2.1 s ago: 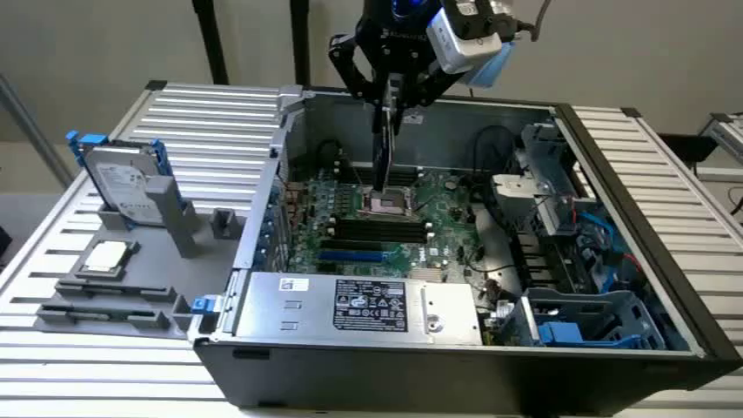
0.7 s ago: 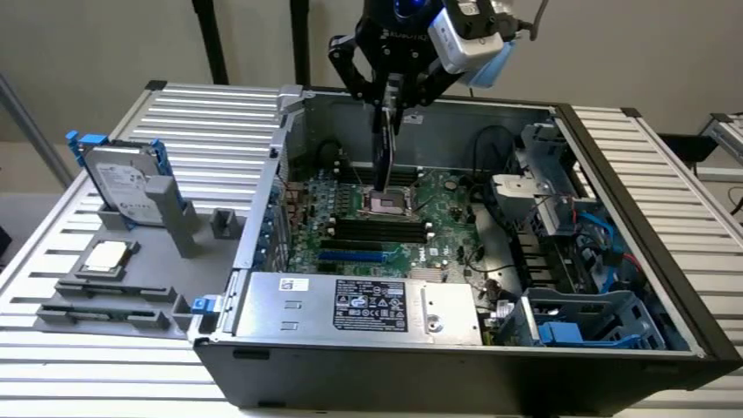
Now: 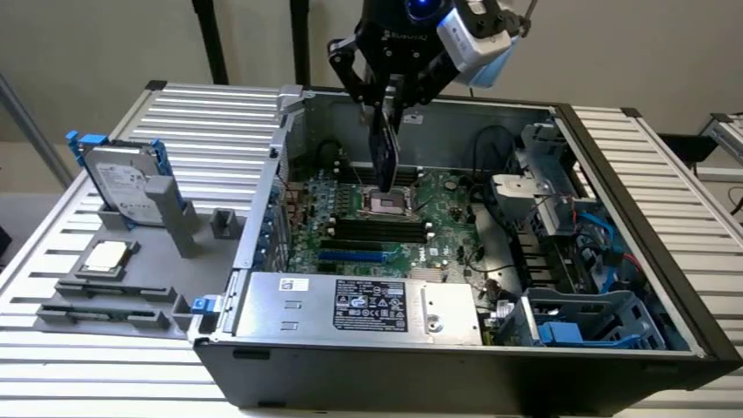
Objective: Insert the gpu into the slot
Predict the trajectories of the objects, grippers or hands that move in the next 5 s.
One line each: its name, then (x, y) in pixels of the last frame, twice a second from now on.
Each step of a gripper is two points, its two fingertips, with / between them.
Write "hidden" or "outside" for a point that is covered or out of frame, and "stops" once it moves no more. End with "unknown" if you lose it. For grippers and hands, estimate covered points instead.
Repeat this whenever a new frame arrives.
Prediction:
graphics card: (384, 146) (383, 146) (382, 144) (380, 143) (377, 142) (375, 141) (372, 140) (370, 140) (369, 142) stops
gripper: (389, 128)/(375, 128) (388, 129)/(374, 129) (387, 129)/(373, 131) (386, 130)/(372, 132) (384, 130)/(372, 133) (383, 131)/(372, 135) (382, 132)/(371, 136) (381, 133)/(371, 138) stops

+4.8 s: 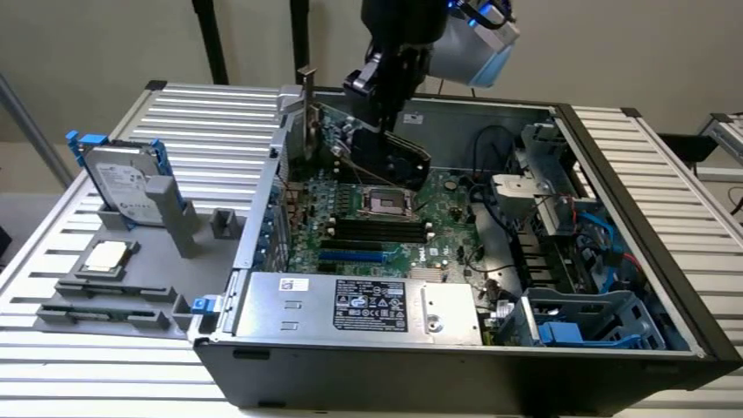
graphics card: (367, 145) (366, 147) (365, 149) (364, 151) (364, 154) (363, 156) (362, 157) (363, 161) (363, 167) (363, 180) (363, 191)
gripper: (379, 136)/(372, 143) (378, 138)/(372, 145) (378, 139)/(373, 147) (377, 141)/(374, 149) (377, 143)/(374, 151) (376, 144)/(375, 153) (376, 145)/(376, 154) (376, 145)/(376, 155) (377, 156)/(377, 165) (378, 168)/(377, 178) (377, 180)/(377, 190)

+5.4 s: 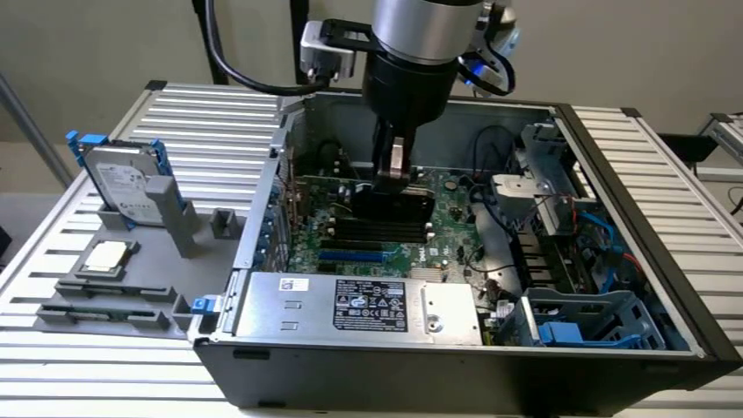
graphics card: (363, 199) (361, 205) (359, 211) (355, 214) (352, 218) (351, 222) (350, 225) (349, 229) stops
gripper: (377, 187)/(377, 198) (376, 195)/(376, 206) (371, 200)/(371, 211) (366, 204)/(366, 215) (365, 207)/(365, 218) (365, 211)/(364, 221) (364, 215)/(364, 226) (363, 220)/(362, 230) stops

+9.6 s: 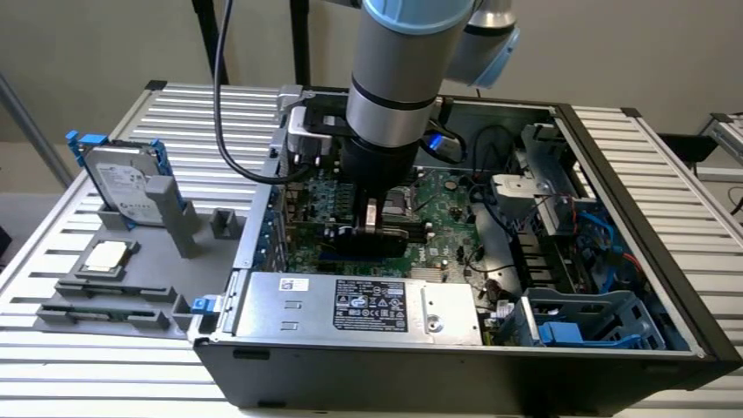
gripper: (358, 228)/(357, 238) (358, 229)/(357, 239) (357, 230)/(357, 240) (357, 231)/(357, 241) (357, 232)/(357, 243) (357, 233)/(357, 244) (357, 233)/(357, 244) (358, 226)/(357, 241) (358, 215)/(358, 230) (358, 203)/(358, 218) (351, 207)/(351, 208)

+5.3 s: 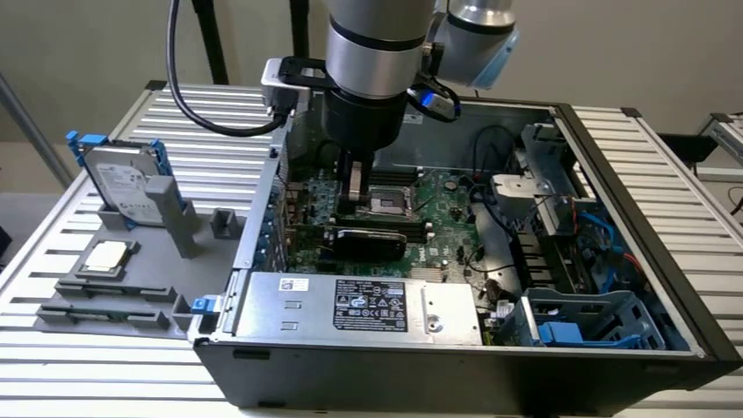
gripper: (345, 207)/(345, 208) (345, 207)/(345, 208) (345, 207)/(345, 208) (344, 207)/(344, 208) (336, 208)/(336, 209) (322, 211)/(322, 211) (314, 211)/(314, 211) (311, 211)/(310, 211) (307, 211)/(307, 211) (302, 211)/(302, 211) (299, 211)/(299, 211)

